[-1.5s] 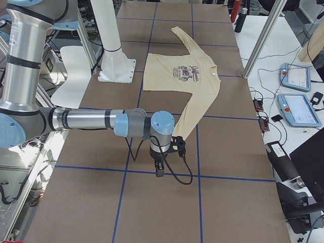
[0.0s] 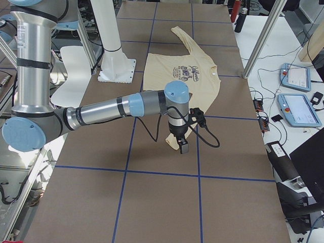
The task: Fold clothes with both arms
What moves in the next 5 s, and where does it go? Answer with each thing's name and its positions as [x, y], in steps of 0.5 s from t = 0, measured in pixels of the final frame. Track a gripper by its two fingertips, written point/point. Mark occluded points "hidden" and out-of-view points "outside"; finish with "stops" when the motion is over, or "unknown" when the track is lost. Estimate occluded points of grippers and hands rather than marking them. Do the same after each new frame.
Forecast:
robot's right gripper: [176, 136]/[183, 152] [184, 125]/[189, 140] [184, 133]/[186, 147] [180, 138]/[182, 150] [177, 142]/[178, 150] [176, 143]/[177, 152] [176, 147]/[176, 150] [179, 140]/[179, 140] [191, 113]/[191, 113] [201, 79]/[201, 79] [208, 56]/[208, 56]

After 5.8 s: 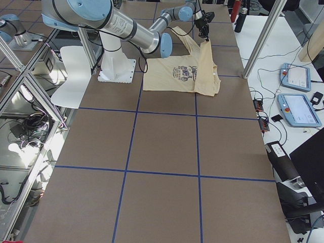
robot's left gripper: outside outside outside outside [190, 3]/[185, 8] [184, 14]/[179, 18] [181, 20]/[175, 25] [177, 25]/[171, 29] [175, 27]/[172, 30] [175, 28]/[172, 30] [174, 28]/[174, 28]
robot's right gripper: [208, 41]/[208, 41] [209, 26]/[206, 31] [206, 28]/[202, 35] [202, 44]/[200, 51] [194, 66]/[194, 75] [188, 93]/[190, 105] [184, 103]/[186, 116] stops

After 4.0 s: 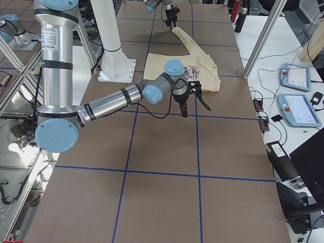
robot's left gripper: [175, 27]/[172, 30] [175, 28]/[172, 30] [174, 28]/[174, 28] [180, 27]/[180, 27] [196, 30]/[196, 30] [203, 31]/[203, 32] [203, 51]/[203, 51] [199, 69]/[198, 69] [198, 71]/[195, 77] [193, 63]/[189, 69] [180, 47]/[175, 52]
robot's right gripper: [184, 104]/[186, 117] [184, 104]/[186, 117] [184, 104]/[186, 117] [184, 104]/[186, 117] [184, 103]/[186, 116] [184, 103]/[186, 116] [184, 103]/[186, 116] [185, 102]/[187, 115] [186, 100]/[188, 113] [185, 90]/[185, 102] [171, 78]/[169, 90]

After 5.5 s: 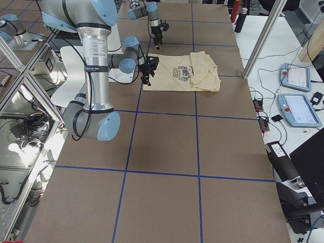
robot's left gripper: [162, 45]/[159, 49] [152, 49]/[150, 53] [149, 52]/[149, 54] [149, 53]/[149, 54] [149, 54]/[149, 55] [149, 54]/[149, 54] stops
robot's right gripper: [154, 75]/[151, 85] [152, 75]/[148, 85] [151, 75]/[148, 85] [151, 75]/[148, 85] [151, 76]/[148, 85] [151, 76]/[148, 86] [150, 80]/[146, 88] [148, 85]/[146, 90] [147, 88]/[145, 92] [145, 89]/[145, 90] [146, 88]/[146, 88]

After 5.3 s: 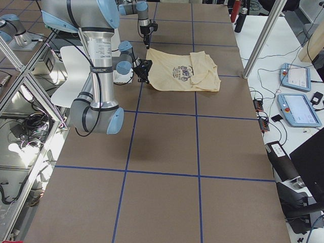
pale yellow long-sleeved shirt: [183, 71] [173, 68] [169, 67] [175, 69] [180, 69] [181, 70] stops
robot's left gripper: [148, 48]/[148, 48] [141, 31]/[141, 31] [144, 32]/[144, 32] [167, 39]/[167, 39] [183, 33]/[183, 33] [190, 42]/[190, 42] [191, 49]/[191, 49] [190, 48]/[189, 51] [179, 44]/[177, 49] [168, 51]/[166, 55] [167, 53]/[166, 56]
robot's right gripper: [149, 83]/[148, 83] [138, 68]/[138, 68] [139, 63]/[139, 63] [167, 64]/[167, 64] [187, 64]/[187, 64] [197, 69]/[197, 69] [200, 76]/[200, 76] [202, 74]/[200, 78] [199, 74]/[197, 83] stops

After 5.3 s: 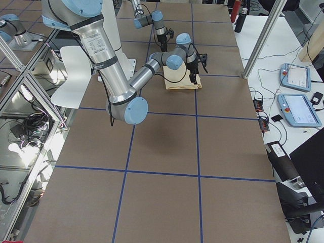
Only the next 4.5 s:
pale yellow long-sleeved shirt: [182, 71] [182, 71] [187, 67] [192, 62] [197, 58] [199, 57] [202, 56] stops
robot's left gripper: [167, 53]/[166, 56] [166, 55]/[165, 57] [166, 54]/[166, 55] [187, 45]/[187, 45] [217, 41]/[217, 41] [221, 37]/[219, 41] [216, 33]/[212, 39] stops
robot's right gripper: [197, 74]/[196, 84] [197, 74]/[196, 84] [197, 74]/[196, 84] [197, 74]/[196, 84] [197, 74]/[196, 84] [198, 71]/[195, 81] [201, 61]/[196, 69] [195, 61]/[191, 66] [192, 63]/[190, 67] [191, 64]/[189, 67]

